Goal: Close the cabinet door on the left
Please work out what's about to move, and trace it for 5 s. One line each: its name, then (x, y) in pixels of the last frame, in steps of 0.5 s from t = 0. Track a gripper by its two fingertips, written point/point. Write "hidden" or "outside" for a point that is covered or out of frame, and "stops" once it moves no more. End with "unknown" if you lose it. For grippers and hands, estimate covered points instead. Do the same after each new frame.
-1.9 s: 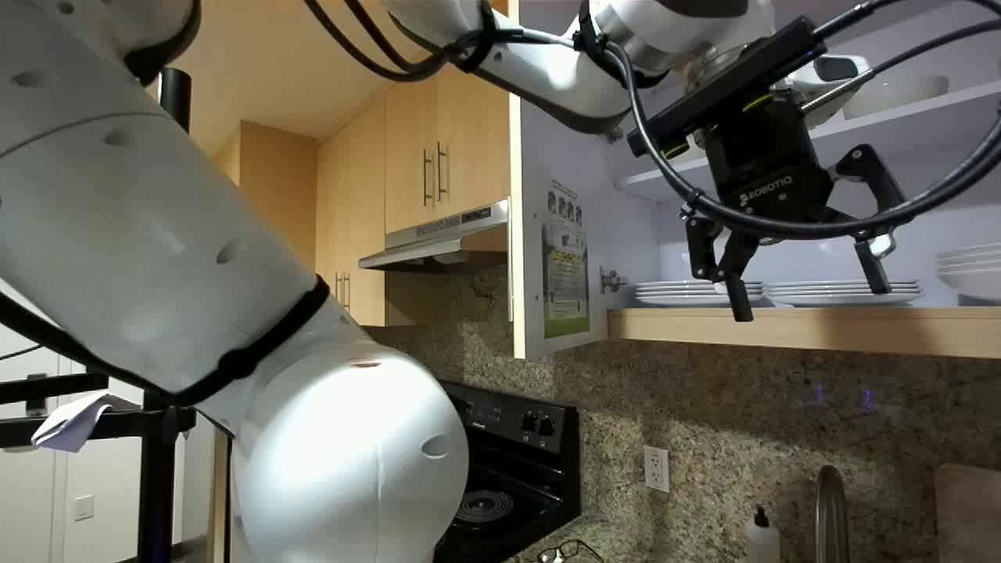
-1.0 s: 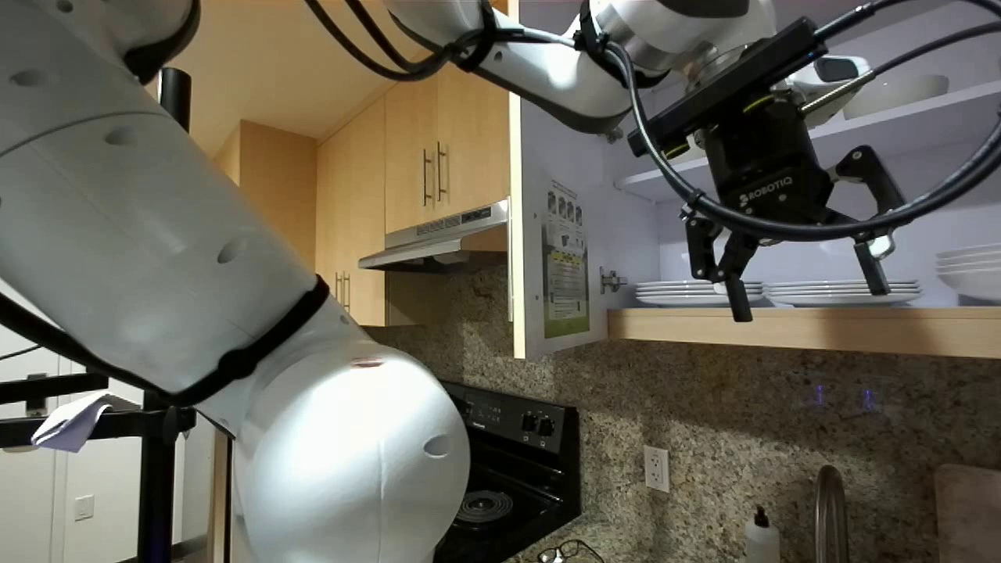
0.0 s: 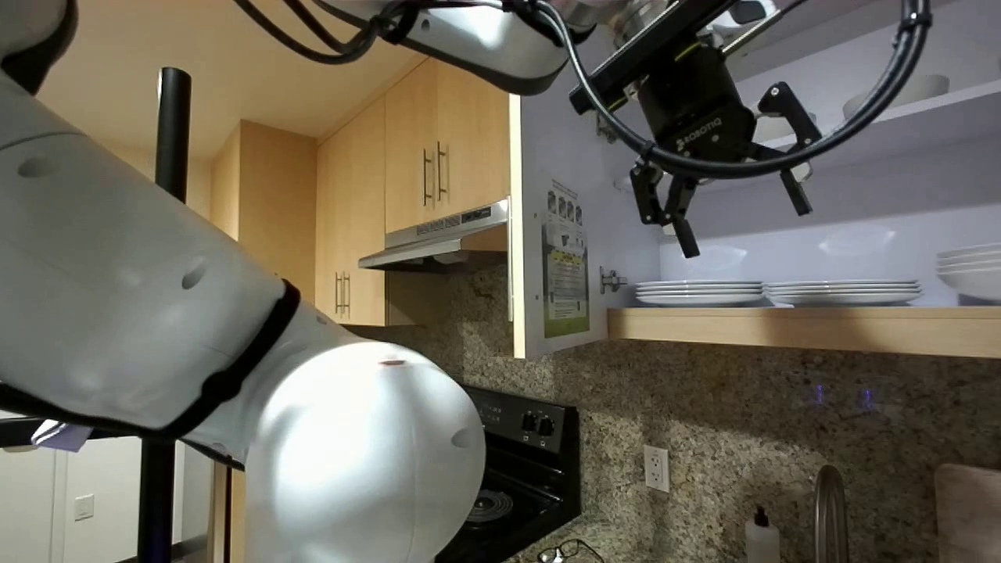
gripper: (803, 216)/(700, 256) (751, 141)/(663, 198) (698, 59)/(628, 132) (622, 104)/(564, 156) (606, 138)/(547, 182) (608, 151)/(551, 192) (574, 168)/(521, 206) (536, 163)/(485, 202) (510, 166)/(461, 205) (492, 164)/(445, 202) (494, 171)/(447, 204)

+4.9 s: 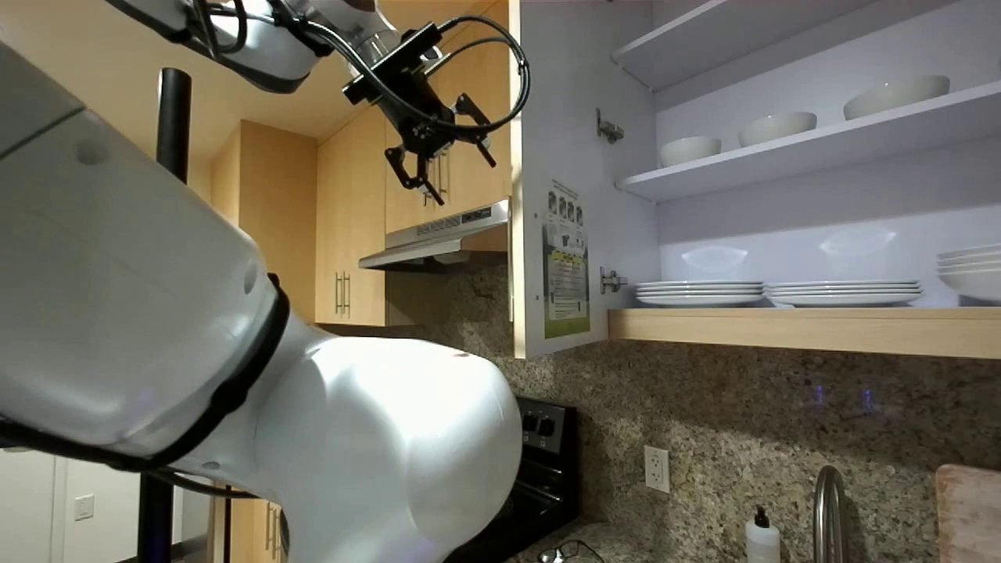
light wood cabinet door with metal handle: (558, 169) (558, 169) (560, 169) (571, 171) (598, 174) (644, 173) (675, 172) (686, 172) stops
gripper: (493, 166)/(446, 202) (494, 183)/(448, 212) (512, 187)/(466, 215) (543, 165)/(499, 200) (590, 162)/(541, 196) (661, 152)/(614, 191) (734, 155)/(688, 198) (739, 156)/(696, 199) (715, 130)/(675, 177) (674, 207)/(625, 243) (649, 257)/(595, 288)

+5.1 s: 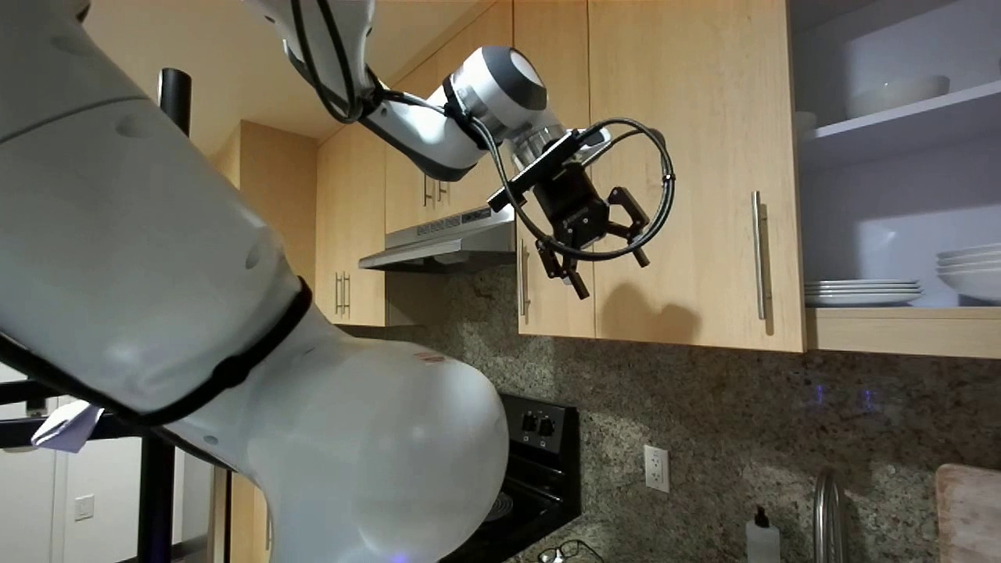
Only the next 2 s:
gripper: (645, 265)/(590, 295) (643, 276)/(587, 302) (650, 274)/(592, 299) (645, 287)/(587, 308) (640, 296)/(582, 315)

